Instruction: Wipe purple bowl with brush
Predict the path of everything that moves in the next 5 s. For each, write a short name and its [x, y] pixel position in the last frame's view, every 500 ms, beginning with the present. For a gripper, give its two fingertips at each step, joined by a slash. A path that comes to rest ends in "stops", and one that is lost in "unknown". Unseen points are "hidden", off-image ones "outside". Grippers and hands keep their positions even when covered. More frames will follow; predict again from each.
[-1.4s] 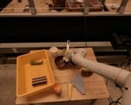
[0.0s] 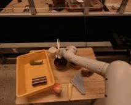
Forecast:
white brush with black bristles: [59, 53] [58, 55] [58, 56] [59, 56] [59, 59] [60, 59] [64, 58] [66, 56] [62, 54] [60, 55] [58, 58]
purple bowl: [61, 63] [61, 65] stops
robot's right gripper: [58, 51]/[57, 51] [57, 53]/[57, 53] [58, 54]/[57, 54] [59, 53]/[58, 53] [58, 56]/[57, 56] [60, 57]/[59, 57] [64, 57]/[63, 57] [65, 54]/[64, 54] [61, 53]/[61, 53] [58, 55]/[58, 55] [56, 57]/[55, 57]

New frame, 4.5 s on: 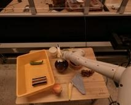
white brush with black bristles: [60, 55] [58, 58] [57, 60] [61, 62] [65, 61] [63, 59] [62, 58] [59, 59] [61, 60] [64, 62] [65, 61]
robot's right gripper: [58, 55]/[58, 55] [56, 57]/[55, 57] [55, 59]/[54, 59] [61, 60]/[60, 60] [64, 59]/[63, 59] [62, 58]/[61, 57] [60, 58]/[59, 57] [57, 58]/[57, 58] [57, 61]/[57, 60] [62, 61]/[61, 61] [65, 60]/[64, 60]

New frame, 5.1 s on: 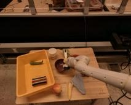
white brush with black bristles: [66, 61] [63, 59] [60, 59] [59, 60] [60, 62] [66, 63] [65, 60] [62, 60] [59, 60] [59, 61] [63, 61]
robot's right gripper: [64, 60]/[64, 60] [61, 57]/[61, 57] [58, 57]/[57, 57] [57, 59]/[57, 59] [59, 61]/[59, 61] [65, 62]/[64, 61] [64, 59]/[63, 58] [61, 57]/[60, 57] [57, 57]/[56, 57] [57, 60]/[56, 60] [61, 61]/[60, 61]

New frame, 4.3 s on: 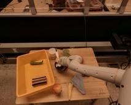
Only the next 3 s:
white brush with black bristles: [58, 60] [61, 61] [65, 62] [65, 59] [62, 58] [60, 60] [59, 62]
robot's right gripper: [56, 59]/[56, 59] [58, 61]/[58, 61] [64, 60]/[63, 60] [64, 58]/[63, 58] [60, 57]/[60, 57] [57, 58]/[56, 58] [58, 60]/[57, 60]

